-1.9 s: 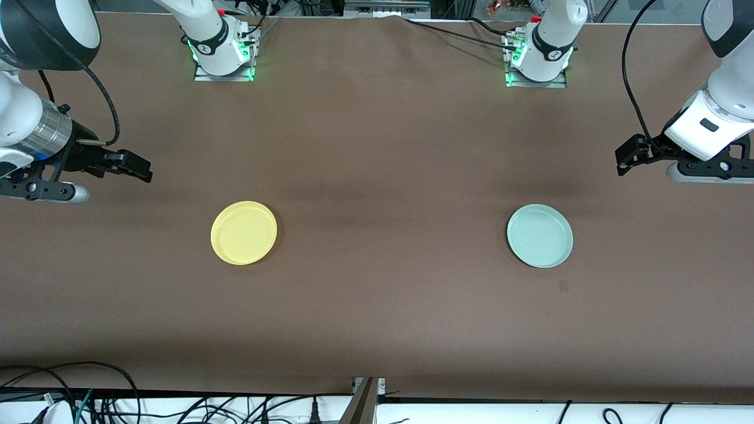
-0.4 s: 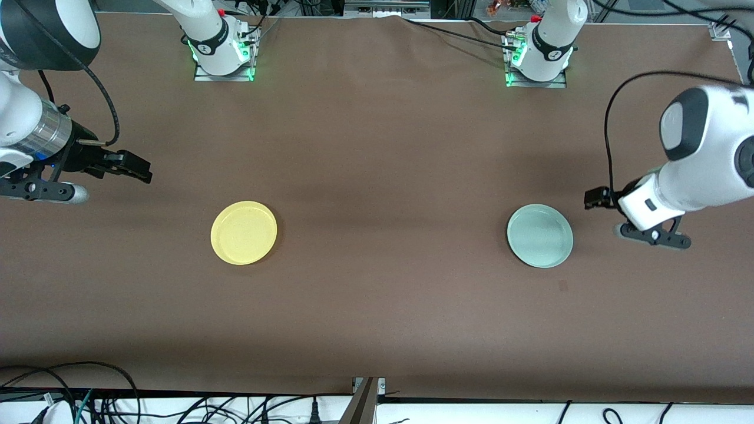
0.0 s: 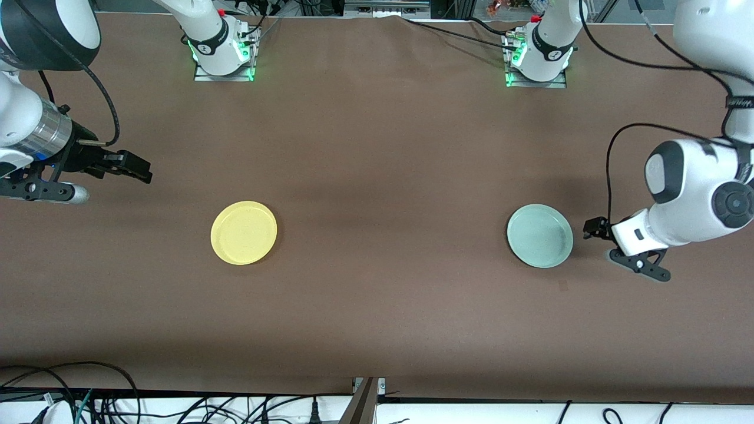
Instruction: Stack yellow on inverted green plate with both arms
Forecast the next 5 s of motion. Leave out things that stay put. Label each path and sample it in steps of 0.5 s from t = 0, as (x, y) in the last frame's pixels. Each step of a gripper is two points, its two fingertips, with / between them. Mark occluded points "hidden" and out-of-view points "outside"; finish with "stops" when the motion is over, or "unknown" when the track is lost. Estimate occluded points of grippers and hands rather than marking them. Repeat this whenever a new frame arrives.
green plate: (540, 236) (540, 236) (540, 236) (544, 241) (548, 247) (552, 253) (530, 240) (500, 225) (475, 217) (465, 214) (427, 210)
robot's left gripper: (586, 236)/(619, 251) (566, 247)/(596, 262) (558, 251)/(582, 263) (567, 256)/(570, 258) (569, 257)/(570, 258) (586, 271)/(587, 272) (581, 271)/(582, 272) (513, 232)/(514, 232) (479, 210)/(479, 210) (466, 206)/(468, 205) (396, 195)/(417, 196)

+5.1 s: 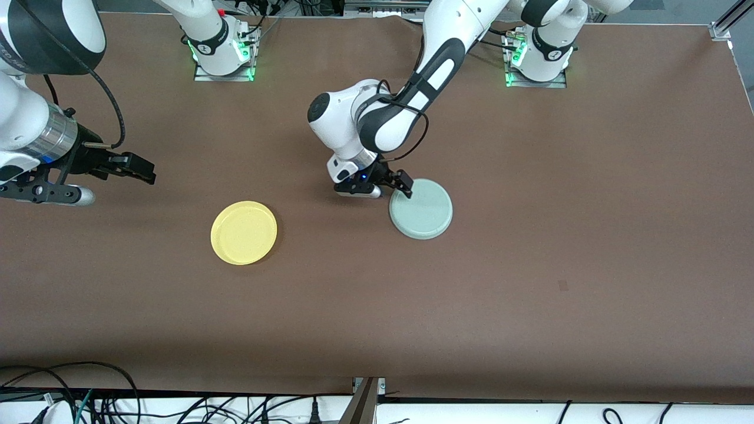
yellow plate: (244, 232) (244, 232) (244, 232) (244, 232) (244, 232) (244, 234) (245, 235) (256, 245) (302, 245) (397, 220) (419, 209)
robot's left gripper: (384, 192)/(408, 194) (372, 201)/(405, 201) (469, 222)/(513, 218) (577, 215)/(628, 219) (628, 195)/(680, 200) (623, 158)/(671, 162) (623, 159)/(671, 162) (624, 160)/(671, 163) (623, 160)/(671, 163) (616, 159)/(664, 164) (615, 159)/(664, 163)
robot's right gripper: (109, 176)/(152, 180) (106, 176)/(148, 181) (135, 190)/(173, 195) (167, 228)/(202, 232) (190, 234)/(220, 239) (197, 232)/(223, 236) (211, 231)/(222, 232) (224, 238)/(225, 238) (272, 230)/(273, 231) (369, 203)/(370, 204) (405, 185)/(406, 185)

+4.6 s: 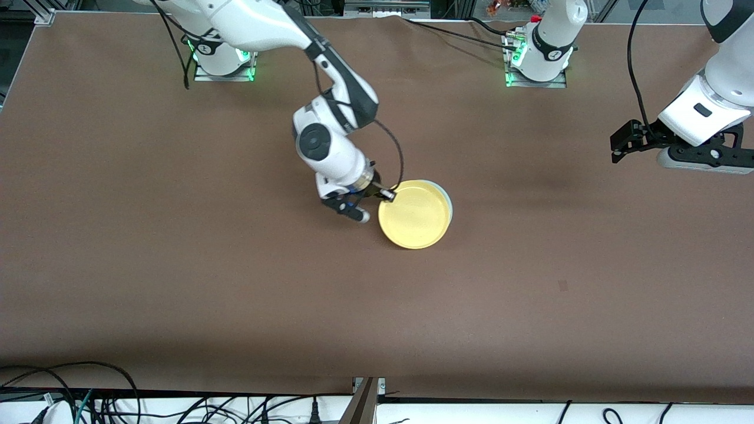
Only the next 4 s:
yellow plate: (413, 214) (420, 207) stops
robot's left gripper: (615, 159)/(663, 164) (615, 159)/(664, 163) (615, 159)/(664, 163) (615, 159)/(663, 163) (608, 157)/(656, 163) (603, 156)/(651, 162) (604, 155)/(652, 162) (604, 155)/(652, 162) (595, 153)/(643, 161)
robot's right gripper: (385, 198)/(385, 199) (404, 187)/(405, 187) (397, 186)/(398, 187) (393, 186)/(398, 189) (373, 196)/(396, 210) (292, 206)/(316, 228) (195, 216)/(216, 243) (107, 177)/(142, 194) (112, 134)/(156, 136)

